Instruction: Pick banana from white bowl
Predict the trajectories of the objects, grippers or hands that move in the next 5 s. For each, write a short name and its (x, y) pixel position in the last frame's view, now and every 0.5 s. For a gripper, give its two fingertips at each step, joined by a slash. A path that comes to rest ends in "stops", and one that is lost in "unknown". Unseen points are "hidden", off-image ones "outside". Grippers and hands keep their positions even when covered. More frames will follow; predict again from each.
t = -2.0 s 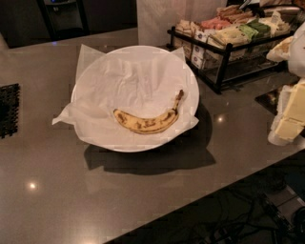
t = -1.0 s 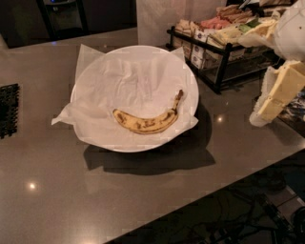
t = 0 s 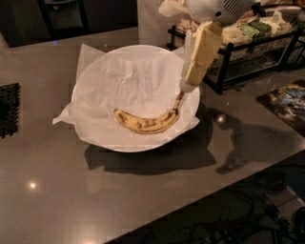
robot gripper: (185, 89)/(161, 10) (171, 122)/(150, 55) (168, 148)/(155, 89) (166, 144)/(155, 89) (162, 137)/(151, 92) (157, 130)/(146, 88) (154, 121)/(142, 80) (151, 128)/(141, 90) (148, 134)/(139, 101) (148, 137)/(140, 107) (150, 137)/(144, 110)

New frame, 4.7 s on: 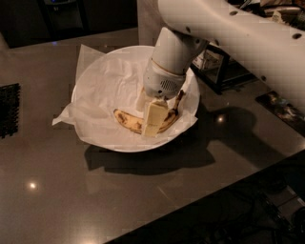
spotted yellow banana: (149, 123) (149, 123) (148, 123) (147, 122) (149, 121) (147, 117) (145, 114) (144, 113) (147, 117) (149, 121) (151, 121)
white paper liner: (132, 99) (132, 99) (132, 99) (132, 98) (133, 96) (130, 94) (128, 91) (127, 90) (130, 93) (132, 96) (133, 97)
robot gripper: (148, 138)/(141, 109) (151, 136)/(145, 110) (153, 136)/(148, 113) (154, 135)/(150, 116) (155, 133)/(152, 117) (155, 130)/(152, 113) (154, 127)/(150, 109) (153, 126)/(149, 108) (155, 129)/(152, 112) (158, 132)/(154, 116) (158, 133)/(154, 117)

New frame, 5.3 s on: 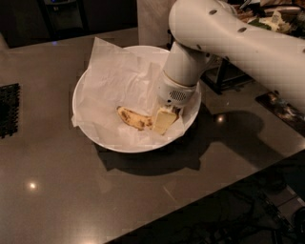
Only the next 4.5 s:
spotted yellow banana: (151, 121) (152, 121) (151, 122) (150, 122) (149, 122) (150, 120) (156, 114) (154, 107) (149, 101) (145, 97)
robot gripper: (158, 133)/(154, 116) (157, 137)/(154, 113) (155, 135)/(153, 114) (153, 132)/(152, 117) (153, 132)/(151, 117) (155, 130)/(153, 115) (161, 123)/(157, 109) (160, 116)/(155, 99) (158, 110)/(152, 92) (155, 108)/(147, 87)

